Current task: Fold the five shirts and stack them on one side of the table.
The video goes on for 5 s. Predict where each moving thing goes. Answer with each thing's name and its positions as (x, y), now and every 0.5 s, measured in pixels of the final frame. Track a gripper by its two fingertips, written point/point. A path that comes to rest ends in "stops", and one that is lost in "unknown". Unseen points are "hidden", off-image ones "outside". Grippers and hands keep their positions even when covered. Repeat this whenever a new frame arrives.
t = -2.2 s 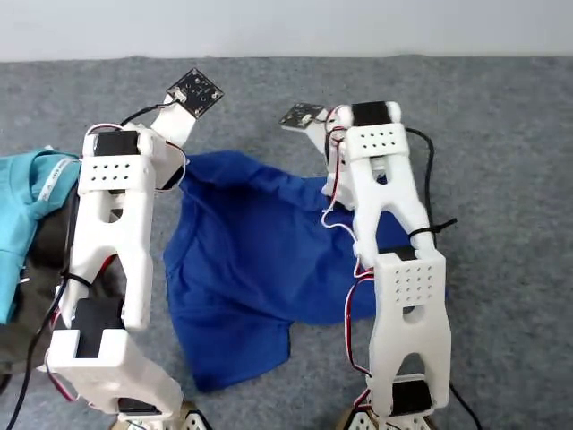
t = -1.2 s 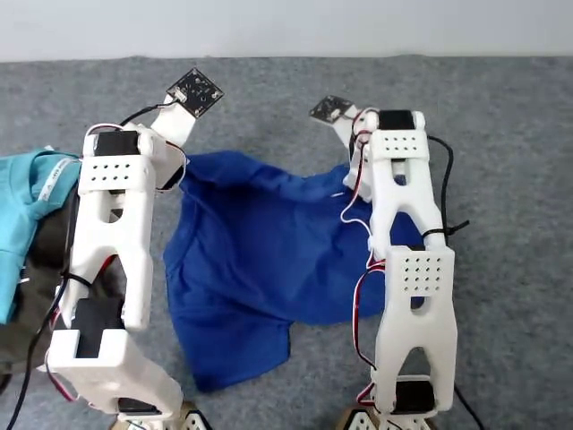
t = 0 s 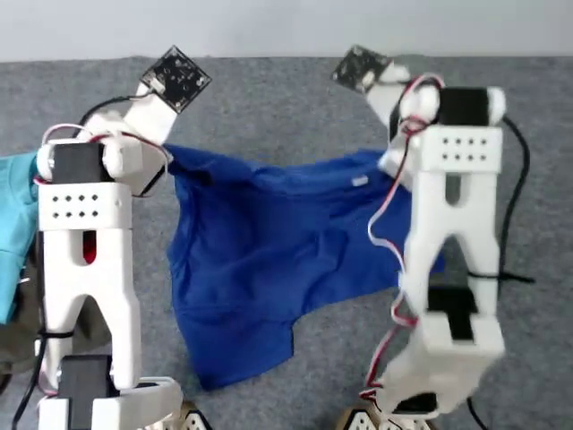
blue T-shirt with white print: (286, 253) (285, 269) (286, 271) stops
left gripper: (150, 158)/(156, 162) (156, 197)/(161, 202) (157, 203)/(163, 208) (158, 204)/(163, 209) (158, 204)/(163, 209) (158, 204)/(163, 209) (158, 204)/(163, 209) (158, 204)/(163, 209) (158, 203)/(163, 208) (159, 209)/(165, 213) (159, 208)/(165, 212)
right gripper: (403, 170)/(408, 166) (381, 263)/(386, 259) (377, 273)/(382, 269) (372, 288)/(377, 283) (367, 309)/(373, 304) (366, 328)/(371, 323) (379, 317)/(384, 313) (395, 300)/(400, 296) (383, 308)/(389, 304) (371, 317)/(376, 313) (366, 315)/(372, 311)

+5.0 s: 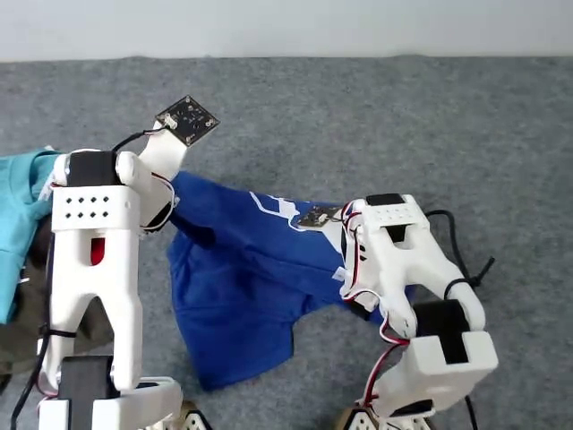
blue T-shirt with white print: (288, 272) (286, 271) (286, 267) (286, 267) (286, 267) (286, 267) (274, 242) (269, 220) (279, 211) (290, 202) (292, 224)
left gripper: (159, 208)/(165, 212) (159, 208)/(165, 212) (159, 206)/(165, 211) (159, 206)/(165, 211) (159, 200)/(165, 204) (158, 197)/(163, 201) (125, 126)/(132, 131) (93, 70)/(102, 76) (73, 61)/(84, 68) (54, 53)/(66, 60) (63, 55)/(75, 62)
right gripper: (366, 315)/(372, 311) (373, 296)/(379, 291) (406, 247)/(411, 243) (382, 266)/(388, 262) (382, 254)/(388, 250) (381, 251)/(386, 246) (407, 204)/(413, 199) (437, 167)/(445, 161) (465, 158)/(474, 152) (493, 149)/(503, 143) (499, 149)/(509, 143)

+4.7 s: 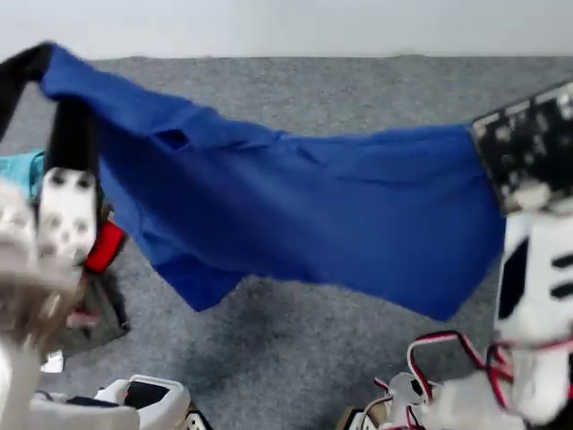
blue T-shirt with white print: (294, 199) (291, 240) (298, 255) (304, 199) (304, 199) (301, 222) (300, 239) (299, 249) (297, 254) stops
left gripper: (47, 49)/(59, 56) (73, 59)/(85, 66) (189, 100)/(195, 105) (173, 41)/(180, 47) (176, 48)/(183, 53) (178, 121)/(184, 125) (179, 200)/(185, 204) (185, 271)/(190, 275) (186, 314)/(192, 318) (168, 318)/(180, 323) (124, 293)/(146, 306)
right gripper: (504, 145)/(515, 139) (496, 152)/(506, 146) (450, 155)/(457, 150) (442, 89)/(448, 84) (433, 91)/(439, 86) (426, 138)/(431, 134) (429, 192)/(434, 188) (434, 238)/(439, 234) (432, 265)/(438, 261) (426, 263)/(436, 255) (411, 247)/(430, 231)

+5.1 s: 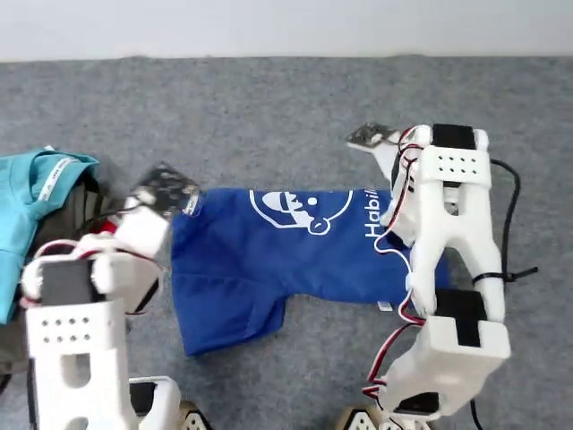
blue T-shirt with white print: (298, 255) (298, 255) (298, 254) (298, 254) (298, 254) (298, 254) (298, 254) (296, 258) (303, 252) (309, 246) (313, 242)
left gripper: (115, 288)/(139, 303) (102, 304)/(130, 314) (89, 321)/(121, 326) outside outside outside outside outside outside outside outside
right gripper: (408, 244)/(429, 226) (405, 231)/(425, 213) (402, 218)/(421, 200) (356, 237)/(372, 217) (283, 276)/(295, 254) (239, 338)/(243, 314) (234, 352)/(234, 327) (224, 338)/(225, 331) (233, 300)/(235, 294) (243, 262)/(246, 256) (250, 237)/(255, 229)

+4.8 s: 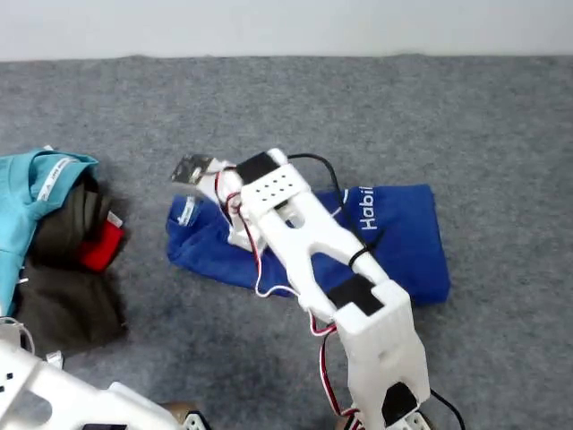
blue T-shirt with white print: (313, 242) (313, 242) (313, 242) (313, 242) (313, 242) (313, 242) (313, 243) (316, 244) (375, 248) (387, 245) (349, 244)
left gripper: outside outside outside (2, 360)/(34, 360) (14, 362)/(47, 362) (22, 363)/(56, 363) stops
right gripper: (249, 239)/(252, 234) (250, 233)/(258, 221) (252, 226)/(264, 209) (312, 205)/(329, 185) (385, 213)/(406, 196) (405, 241)/(436, 228) (404, 251)/(427, 243) (418, 247)/(425, 243) (487, 247)/(493, 245) (483, 228)/(489, 225) (395, 209)/(400, 204)

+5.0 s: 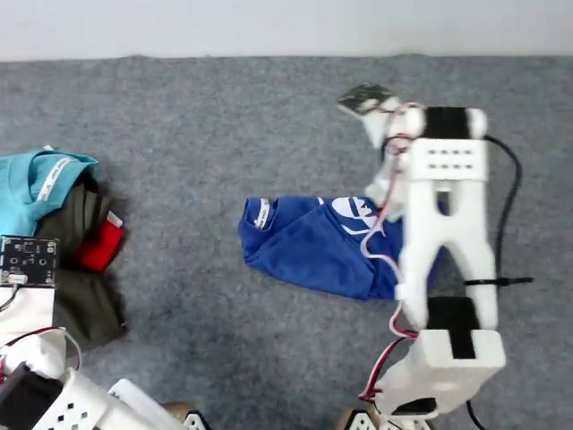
blue T-shirt with white print: (349, 244) (328, 244) (317, 241) (316, 240) (316, 240) (316, 240) (316, 241) (314, 244) (313, 250) stops
left gripper: (22, 363)/(56, 363) (24, 364)/(57, 364) (24, 364)/(57, 365) (26, 365)/(59, 367) (27, 365)/(60, 367) (31, 361)/(64, 365) stops
right gripper: (395, 209)/(400, 204) (321, 222)/(326, 217) (278, 238)/(289, 224) (272, 223)/(288, 203) (328, 216)/(345, 197) (303, 241)/(316, 223) (296, 239)/(307, 223) (288, 264)/(299, 248) (282, 288)/(293, 272) (279, 295)/(290, 278) (272, 225)/(287, 206)

